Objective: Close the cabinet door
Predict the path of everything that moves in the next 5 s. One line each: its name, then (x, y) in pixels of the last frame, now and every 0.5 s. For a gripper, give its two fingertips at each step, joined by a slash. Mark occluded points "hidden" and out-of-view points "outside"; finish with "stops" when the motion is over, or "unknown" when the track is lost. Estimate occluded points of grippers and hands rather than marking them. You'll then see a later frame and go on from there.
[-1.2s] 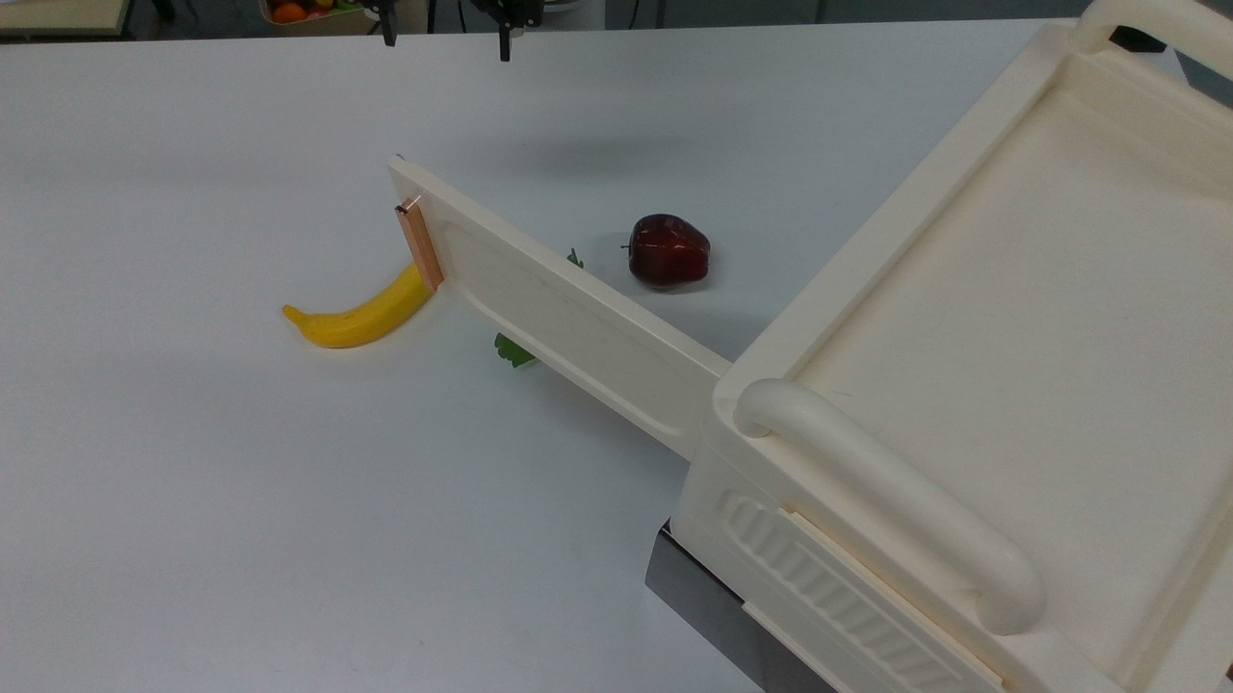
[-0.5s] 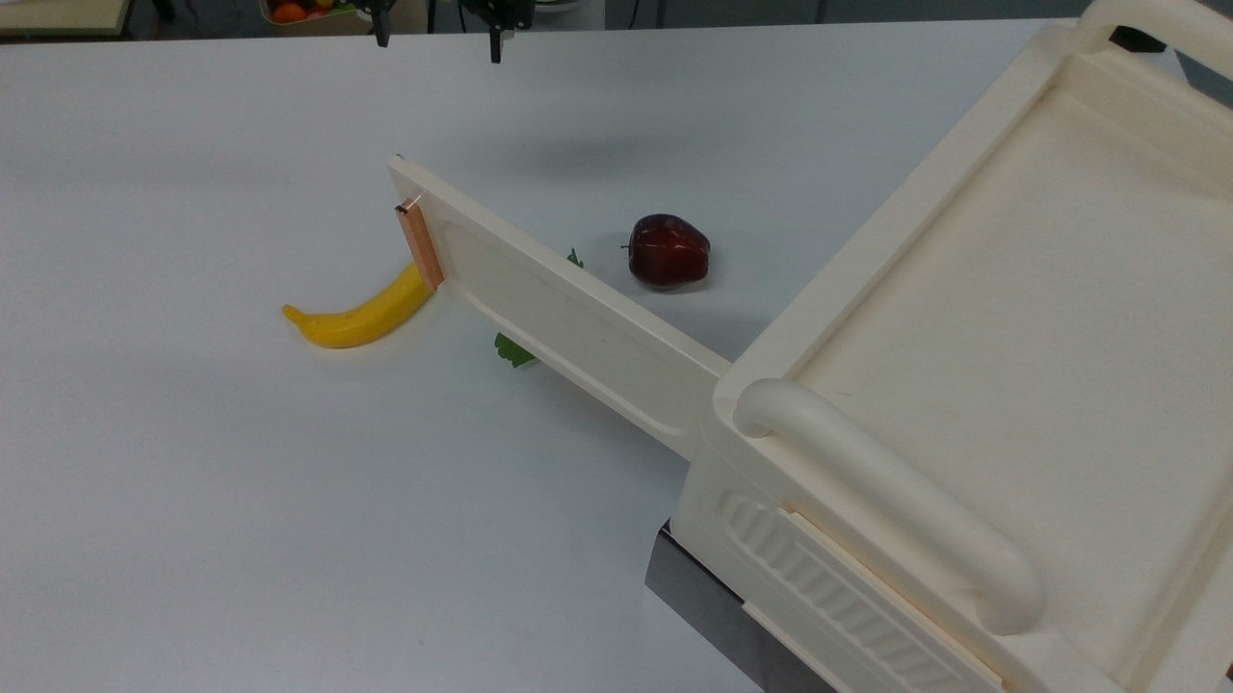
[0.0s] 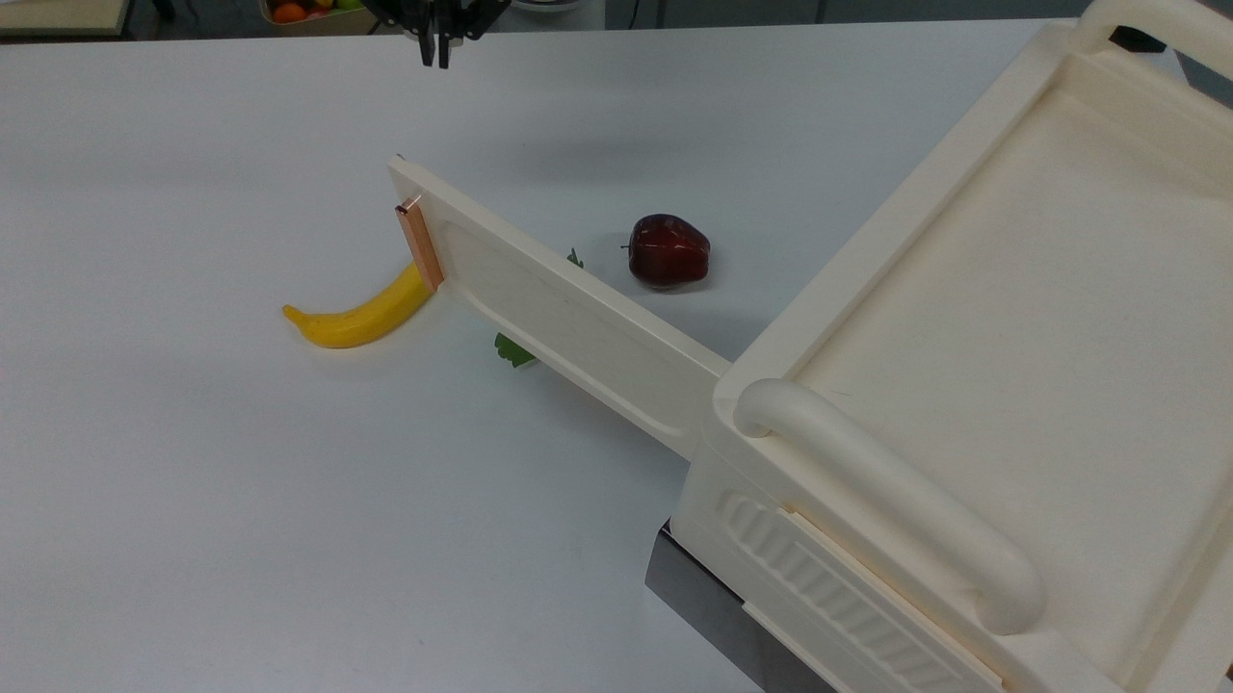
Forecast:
cream cabinet door with copper handle: (561, 312) (561, 312) (561, 312) (561, 312) (561, 312) (572, 308) (604, 291) (698, 258) hidden hidden hidden
gripper: (431, 68)/(450, 71) (427, 83)/(428, 83) (380, 63)/(382, 63) (351, 166)/(352, 166) (384, 250)/(385, 250) (456, 258)/(457, 258) (528, 209)/(529, 209) (653, 166)/(654, 166) (813, 118)/(815, 118) (810, 133)/(811, 133) (736, 171)/(738, 171)

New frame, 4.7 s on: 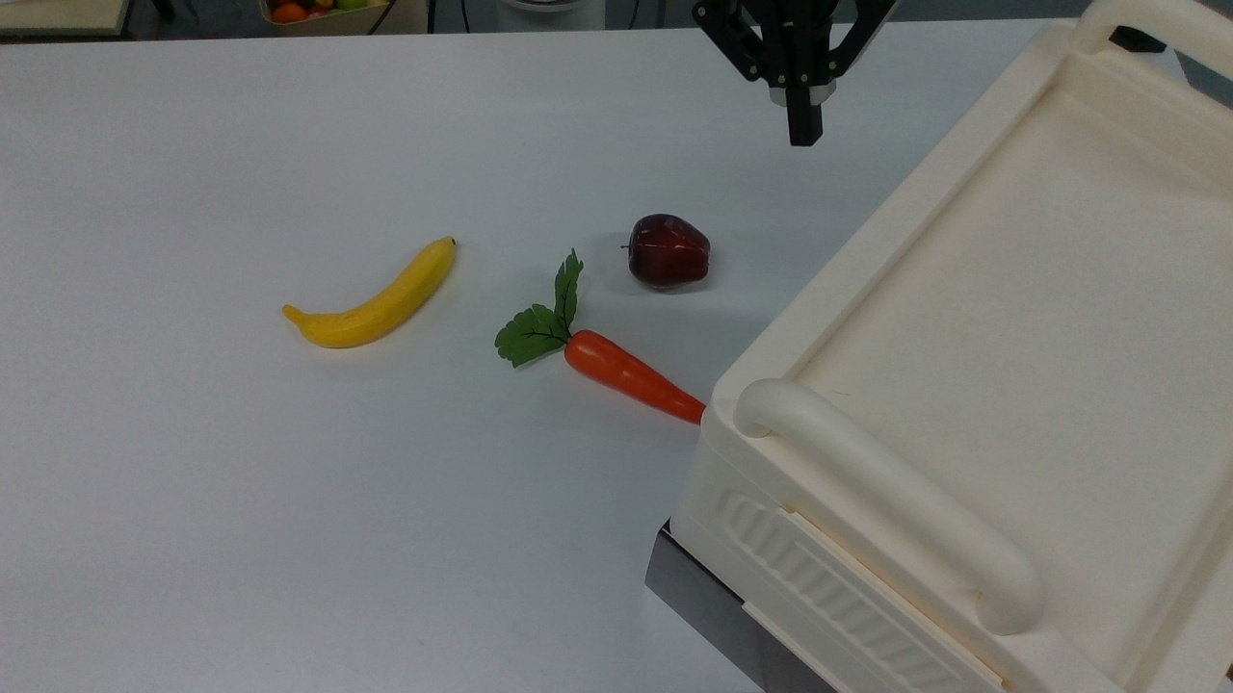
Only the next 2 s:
gripper: (808, 144)/(809, 144) (606, 169)/(607, 170) (449, 94)/(450, 94) (412, 74)/(418, 74) (374, 63)/(459, 70)

